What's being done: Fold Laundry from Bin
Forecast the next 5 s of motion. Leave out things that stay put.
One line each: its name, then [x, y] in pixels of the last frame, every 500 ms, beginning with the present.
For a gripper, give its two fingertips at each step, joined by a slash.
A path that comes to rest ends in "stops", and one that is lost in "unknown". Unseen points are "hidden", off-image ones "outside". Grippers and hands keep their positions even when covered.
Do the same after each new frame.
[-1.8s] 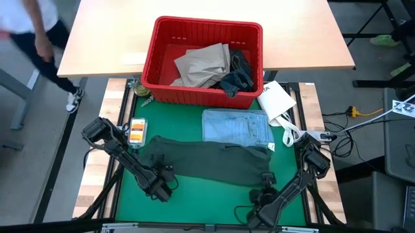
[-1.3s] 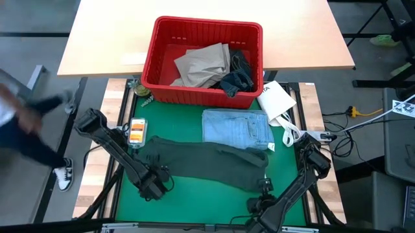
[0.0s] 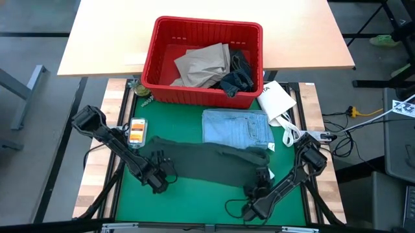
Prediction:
left gripper: [154, 162]/[157, 162] [154, 168]/[157, 168] [151, 167]/[158, 166] [153, 164]/[161, 163] [156, 159]/[165, 159] [154, 154]/[165, 155] [150, 155]/[161, 156] [151, 163]/[160, 160] [154, 167]/[163, 161] [153, 168]/[160, 163] [155, 169]/[158, 166]
right gripper: [260, 178]/[263, 179] [263, 181]/[266, 181] [259, 182]/[265, 183] [255, 185]/[262, 187] [245, 185]/[253, 185] [234, 182]/[241, 181] [232, 181]/[240, 180] stops

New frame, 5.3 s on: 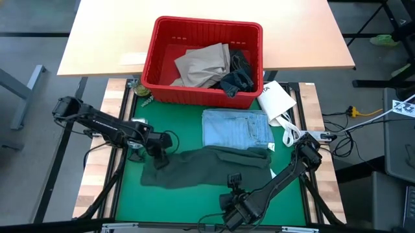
dark green trousers: [210, 168] [213, 168] [221, 168] [229, 168] [236, 169] stops
left gripper: [158, 169]/[161, 168] [163, 170]/[167, 169] [181, 166]/[183, 164] [199, 165]/[201, 162] [220, 164]/[221, 162] [228, 163]/[230, 161] [228, 163]/[230, 160] [231, 163]/[233, 161] [232, 164]/[234, 159] [232, 166]/[236, 157] [227, 162]/[231, 153]
right gripper: [230, 183]/[238, 181] [230, 183]/[238, 181] [225, 182]/[233, 180] [227, 178]/[234, 175] [229, 176]/[236, 173] stops

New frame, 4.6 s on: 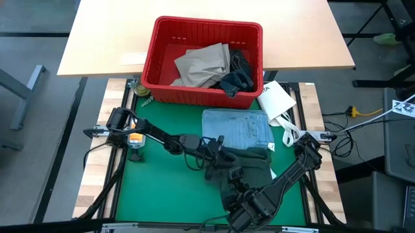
left gripper: [232, 166]/[236, 157] [226, 160]/[230, 152] [219, 154]/[223, 147] [213, 148]/[217, 142] [209, 154]/[213, 148] [209, 161]/[212, 156] stops
right gripper: [229, 175]/[236, 173] [229, 175]/[237, 172] [230, 174]/[237, 171] [230, 173]/[238, 170] [244, 171]/[252, 165] [246, 172]/[254, 165] [243, 168]/[250, 161] [243, 169]/[250, 161] [243, 169]/[251, 161] [244, 166]/[253, 159] [246, 163]/[253, 159]

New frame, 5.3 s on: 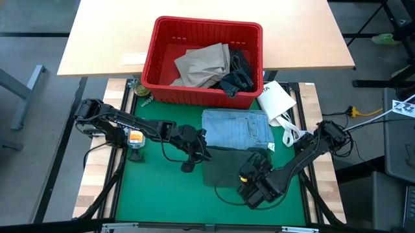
left gripper: [209, 161]/[213, 156] [204, 170]/[206, 163] [207, 170]/[208, 163] [209, 169]/[211, 162] [209, 169]/[211, 162] [209, 169]/[210, 162] [208, 169]/[210, 162] [211, 165]/[212, 159] [213, 162]/[214, 155] [212, 160]/[213, 153] [209, 166]/[211, 160]
right gripper: [249, 162]/[252, 160] [252, 164]/[255, 162] [253, 170]/[255, 168] [253, 175]/[255, 173] [255, 175]/[258, 172] [258, 174]/[261, 172] [261, 173]/[263, 171] [258, 166]/[261, 163] [255, 158]/[258, 156] [253, 158]/[259, 153] [257, 169]/[264, 162]

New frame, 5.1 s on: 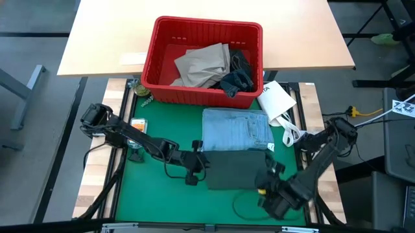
left gripper: [209, 168]/[210, 162] [210, 175]/[211, 169] [210, 179]/[212, 174] [211, 179]/[212, 174] [211, 182]/[212, 177] [213, 185]/[214, 181] [212, 184]/[213, 181] [211, 183]/[212, 181] [209, 185]/[210, 181] [200, 183]/[202, 175] [198, 178]/[200, 172]
right gripper: [258, 172]/[266, 164] [262, 181]/[270, 173] [264, 185]/[272, 177] [263, 183]/[272, 175] [262, 183]/[270, 174] [261, 182]/[270, 173] [263, 182]/[270, 175] [264, 183]/[269, 178] [264, 183]/[267, 180] [265, 187]/[271, 182] [258, 185]/[265, 178]

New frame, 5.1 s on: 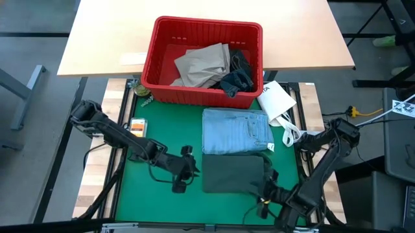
dark green trousers: [236, 173] [236, 173] [236, 173] [236, 173] [236, 173] [236, 173] [235, 173] [227, 174] [217, 176] stops
left gripper: [198, 177]/[200, 172] [200, 168]/[201, 163] [201, 165]/[202, 160] [202, 164]/[202, 157] [200, 170]/[201, 155] [204, 172]/[206, 156] [207, 173]/[211, 158] [201, 170]/[204, 162] [192, 169]/[194, 165] stops
right gripper: [256, 184]/[263, 177] [240, 177]/[246, 169] [234, 175]/[239, 167] [234, 175]/[239, 168] [233, 178]/[238, 170] [241, 176]/[246, 169] [248, 175]/[253, 167] [257, 176]/[261, 167] [258, 175]/[261, 167] [248, 178]/[252, 169] [241, 178]/[246, 169]

